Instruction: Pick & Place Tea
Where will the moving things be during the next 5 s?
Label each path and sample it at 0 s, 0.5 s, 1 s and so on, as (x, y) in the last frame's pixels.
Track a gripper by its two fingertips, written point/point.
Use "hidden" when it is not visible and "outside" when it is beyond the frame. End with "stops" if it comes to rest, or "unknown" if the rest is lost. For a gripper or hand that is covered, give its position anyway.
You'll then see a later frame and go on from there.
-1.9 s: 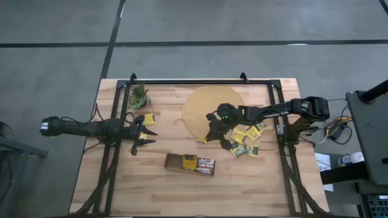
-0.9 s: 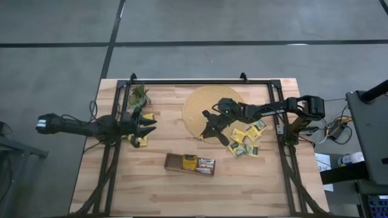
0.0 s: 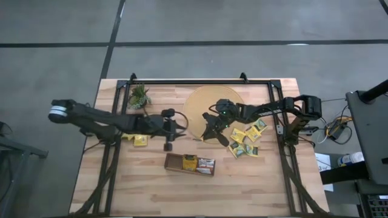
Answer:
yellow tea packet: (198, 140) (198, 140) (199, 140) (197, 142) (192, 155) (190, 160) (190, 161) (190, 163) stops
robot's left gripper: (185, 128)/(185, 133) (194, 135)/(194, 140) (198, 139)/(197, 141) (194, 142)/(194, 142) (189, 158)/(189, 158) (186, 163)/(186, 163) (188, 166)/(188, 166) (188, 169)/(188, 169) (186, 170)/(186, 171) (187, 167)/(186, 172) (183, 163)/(182, 168)
robot's right gripper: (200, 140)/(200, 139) (200, 139)/(200, 139) (201, 139)/(201, 139) (201, 139)/(200, 137) (203, 129)/(201, 125) (205, 130)/(204, 127) (210, 127)/(208, 123) (214, 126)/(212, 122) (214, 127)/(213, 122) (216, 126)/(214, 122) (229, 124)/(227, 119)

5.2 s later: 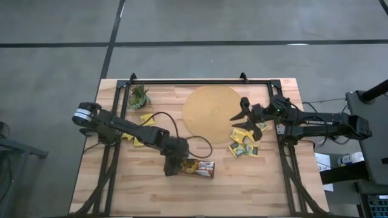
robot's left gripper: (184, 162)/(183, 167) (185, 149)/(184, 156) (184, 142)/(184, 148) (174, 137)/(173, 143) (170, 138)/(169, 144) (169, 138)/(169, 144) (166, 134)/(166, 140) (162, 133)/(163, 139) (160, 144)/(161, 150) (157, 147)/(158, 153) (154, 148)/(155, 153)
robot's right gripper: (231, 125)/(230, 120) (236, 125)/(235, 120) (247, 131)/(245, 125) (248, 136)/(247, 131) (243, 133)/(242, 128) stops

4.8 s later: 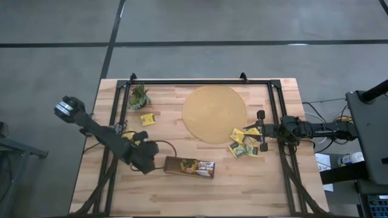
yellow tea packet: (141, 140) (141, 140) (141, 140) (141, 139) (142, 134) (147, 130) (164, 144) (173, 162) (172, 166) (170, 168) (174, 166)
yellow tea packet: (128, 134) (129, 134) (129, 134) (128, 134) hidden hidden (136, 134) stops
robot's left gripper: (155, 149)/(157, 154) (148, 148)/(149, 153) (146, 145)/(147, 150) (144, 141)/(145, 146) (143, 139)/(144, 143) (151, 140)/(151, 140) (166, 148)/(166, 148) (172, 164)/(172, 164) (171, 169)/(171, 169) (168, 171)/(168, 171) (172, 169)/(172, 169)

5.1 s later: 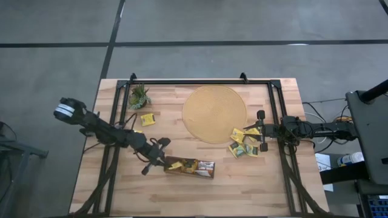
robot's left gripper: (173, 168)/(173, 168) (174, 168)/(174, 168) (177, 164)/(177, 164) (177, 164)/(177, 164) (177, 163)/(177, 163) (177, 162)/(177, 162) (177, 162)/(177, 162) (177, 163)/(176, 164) (177, 149)/(176, 157) (174, 150)/(173, 159) (181, 154)/(182, 164)

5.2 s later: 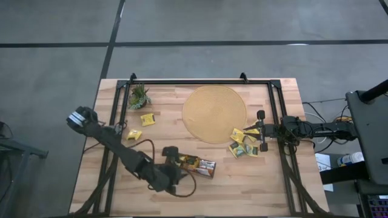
yellow tea packet: (192, 162) (192, 162) (192, 162) (192, 162) (192, 162) (192, 162) (192, 162) (192, 162) (194, 164) (197, 167) (200, 170)
wooden tea box: (190, 165) (190, 165) (190, 165) (190, 165) (190, 165) (190, 165) (190, 165) (191, 165) (192, 166) (196, 169) (199, 171)
robot's left gripper: (189, 162)/(189, 172) (194, 163)/(194, 173) (183, 159)/(185, 169) (181, 162)/(183, 170) (179, 157)/(182, 165) (177, 158)/(180, 165) (178, 163)/(178, 163) (177, 159)/(177, 159) (179, 160)/(179, 160) (185, 171)/(185, 171) (186, 173)/(186, 173)

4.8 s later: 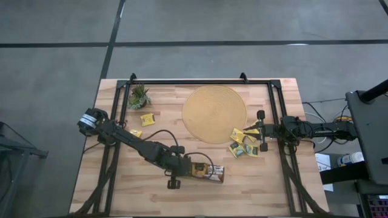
robot's left gripper: (186, 172)/(186, 172) (188, 166)/(188, 166) (186, 158)/(186, 163) (187, 150)/(187, 158) (187, 149)/(187, 157) (176, 139)/(178, 146) (157, 143)/(159, 150) (149, 141)/(152, 147) (142, 139)/(145, 143) (140, 137)/(143, 142) (137, 135)/(140, 139)

